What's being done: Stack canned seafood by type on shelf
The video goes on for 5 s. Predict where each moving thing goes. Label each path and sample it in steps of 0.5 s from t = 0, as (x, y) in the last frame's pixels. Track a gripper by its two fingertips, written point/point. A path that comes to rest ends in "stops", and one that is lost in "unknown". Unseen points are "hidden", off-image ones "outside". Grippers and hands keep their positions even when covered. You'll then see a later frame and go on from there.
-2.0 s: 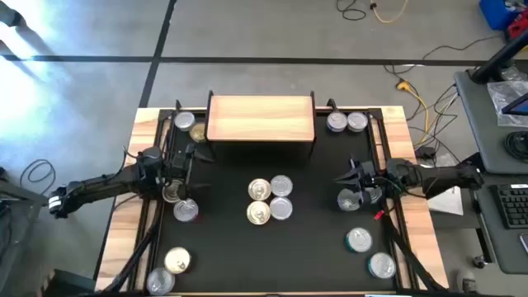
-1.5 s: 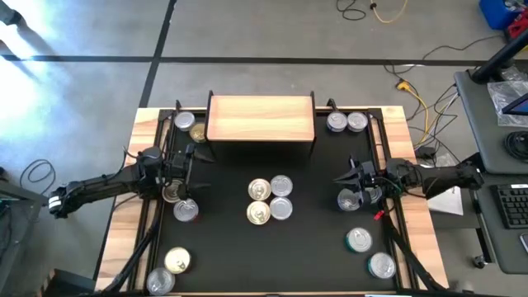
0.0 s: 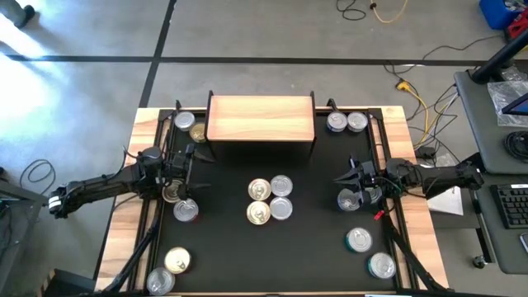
silver pull-tab can: (280, 209) (280, 209) (280, 209) (280, 209) (280, 209) (280, 210) (295, 221) stops
left gripper: (214, 161)/(211, 186) (214, 161)/(211, 186) (214, 161)/(211, 186) (214, 161)/(211, 186) (214, 159)/(210, 183) (214, 154)/(214, 176) (214, 154)/(214, 176) (224, 172)/(219, 195) (233, 189)/(225, 215) (242, 206)/(231, 234) (271, 206)/(267, 229)
right gripper: (333, 180)/(336, 183) (333, 179)/(336, 182) (335, 177)/(337, 180) (311, 192)/(314, 196) (283, 204)/(284, 207) (280, 207)/(281, 212) (291, 217)/(293, 227) (295, 220)/(295, 230) (299, 224)/(298, 233) (304, 227)/(300, 236) (308, 224)/(309, 241)

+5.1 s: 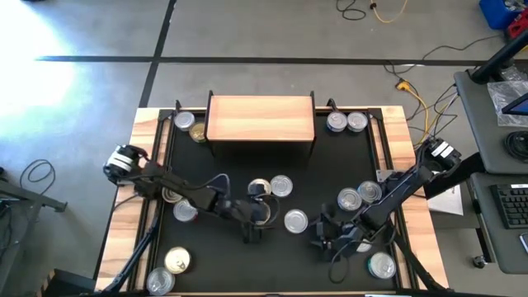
silver pull-tab can: (296, 221) (295, 222) (294, 224) (293, 225) (293, 225) (293, 225) (293, 225) (295, 222) (295, 222) (294, 223) (295, 180)
gold pull-tab can: (258, 213) (257, 213) (255, 212) (254, 212) (252, 211) (250, 211) stops
left gripper: (276, 206)/(275, 228) (282, 209)/(279, 231) (287, 212)/(284, 235) (292, 214)/(288, 238) (292, 214)/(288, 238) (293, 214)/(288, 238) (293, 214)/(288, 238) (294, 211)/(290, 235) (289, 213)/(285, 235) (282, 216)/(278, 237) (261, 209)/(258, 239)
right gripper: (309, 224)/(310, 242) (309, 219)/(309, 236) (310, 214)/(309, 231) (310, 210)/(308, 225) (311, 210)/(310, 229) (312, 211)/(312, 232) (314, 212)/(314, 236) (301, 211)/(298, 235) (297, 210)/(294, 235) (296, 210)/(293, 235) (295, 168)/(291, 193)

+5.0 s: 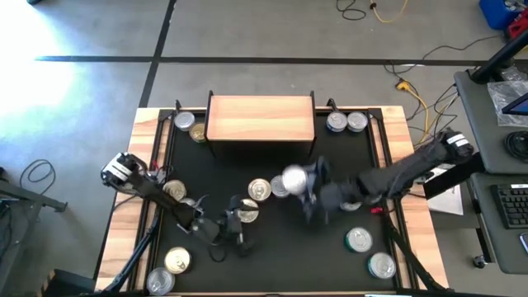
silver pull-tab can: (295, 180) (297, 116) (294, 105) stops
left gripper: (261, 209)/(258, 239) (250, 213)/(251, 246) (246, 164)/(254, 191) (264, 125)/(269, 146) (285, 99)/(285, 115) (292, 99)/(290, 114) (300, 100)/(294, 114) (302, 100)/(296, 114) (302, 98)/(296, 110) (296, 100)/(294, 108) (278, 122)/(283, 134)
right gripper: (295, 168)/(291, 193) (294, 106)/(290, 126) (292, 95)/(288, 114) (292, 96)/(287, 115) (292, 96)/(288, 115) (292, 96)/(288, 115) (292, 96)/(288, 115) (295, 96)/(289, 116) (299, 95)/(294, 116) (303, 99)/(299, 122) (305, 135)/(299, 158)

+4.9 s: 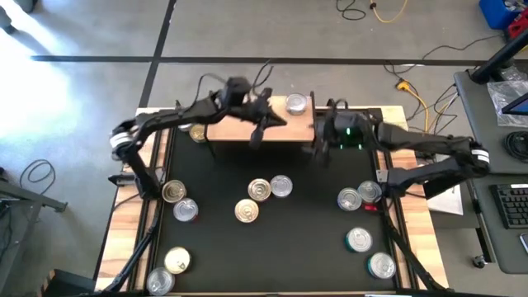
left gripper: (280, 112)/(288, 124) (271, 162)/(264, 177) (253, 206)/(243, 223) (222, 200)/(213, 219) (206, 168)/(198, 183) (197, 140)/(191, 152) (187, 125)/(182, 137) (186, 114)/(178, 129) (192, 114)/(182, 130) stops
right gripper: (308, 125)/(301, 148) (293, 172)/(291, 196) (285, 207)/(288, 233) (285, 234)/(288, 255) (286, 249)/(288, 269) (284, 249)/(287, 270) (281, 243)/(283, 265) (280, 236)/(281, 260) (285, 229)/(282, 252) (288, 229)/(284, 252) (290, 229)/(285, 252)

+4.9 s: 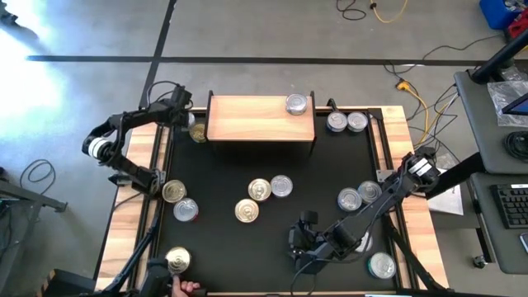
gold pull-tab can: (247, 210) (247, 210) (247, 210) (247, 210) (247, 210) (247, 210) (247, 210) (252, 213) (262, 217) stops
silver can with green label: (185, 121) (189, 133) (190, 152) (198, 169) (213, 189) (223, 201) (226, 203) (230, 209) (241, 237) (248, 265) (248, 265)
dark gold can: (199, 133) (202, 146) (209, 160) (219, 169) (227, 171) stops
gold pull-tab can: (173, 191) (173, 191) (174, 195) (176, 203) (177, 207) stops
silver can with red label: (186, 210) (186, 210) (188, 213) (191, 220) (193, 224) hidden hidden (193, 224) stops
left gripper: (192, 115)/(182, 130) (195, 125)/(187, 144) (196, 143)/(191, 164) (204, 159)/(199, 181) (223, 183)/(212, 202) (224, 203)/(218, 224) (223, 206)/(220, 227) (237, 202)/(225, 220) (242, 228)/(232, 247) (237, 253)/(232, 274) (233, 255)/(231, 277)
right gripper: (290, 229)/(285, 252) (290, 230)/(286, 253) (299, 245)/(296, 268) (303, 252)/(299, 274) (304, 255)/(301, 277) (305, 261)/(305, 282) (303, 263)/(306, 284) (303, 262)/(306, 284) (304, 263)/(306, 284) (299, 258)/(302, 281) (288, 253)/(291, 278)

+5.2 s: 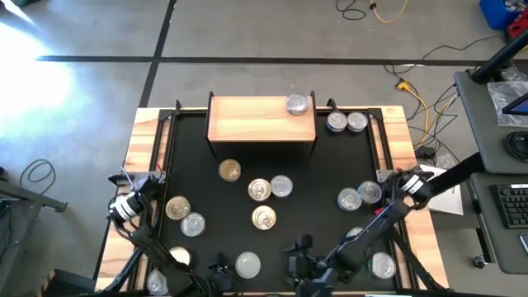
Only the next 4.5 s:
left gripper: (234, 257)/(234, 278) (236, 257)/(239, 279) (242, 257)/(243, 279) (248, 257)/(246, 279) (253, 256)/(250, 279) (255, 255)/(252, 278) (255, 253)/(252, 277) (255, 252)/(252, 276) (244, 248)/(243, 275) (234, 249)/(239, 275)
right gripper: (282, 250)/(285, 276) (269, 247)/(268, 273) (267, 248)/(266, 274) (264, 249)/(263, 274) (263, 250)/(262, 275) (262, 251)/(260, 276) (259, 252)/(258, 276) (258, 252)/(257, 276) (260, 252)/(258, 276) (264, 254)/(264, 274)

